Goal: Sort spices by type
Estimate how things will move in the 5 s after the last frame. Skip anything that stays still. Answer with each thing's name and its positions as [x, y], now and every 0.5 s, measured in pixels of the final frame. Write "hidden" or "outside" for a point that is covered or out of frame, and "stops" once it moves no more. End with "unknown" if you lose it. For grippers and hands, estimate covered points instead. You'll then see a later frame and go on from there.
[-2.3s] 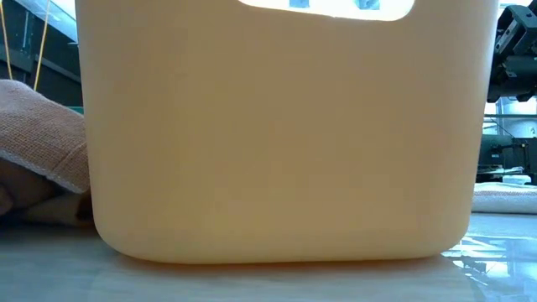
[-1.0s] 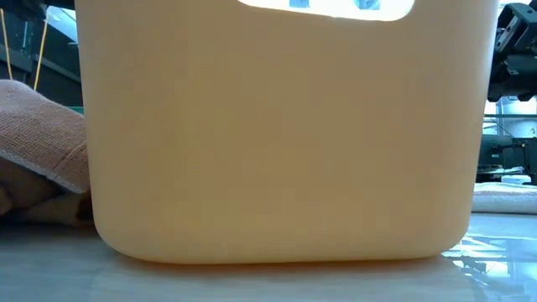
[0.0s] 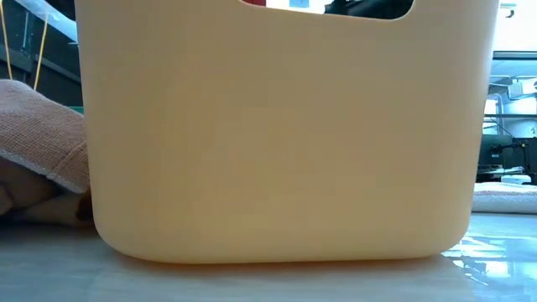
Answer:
red spice container: [251, 17] hidden hidden [251, 20] [257, 19] [269, 17] [283, 16] [288, 11] [286, 5] [284, 3] hidden

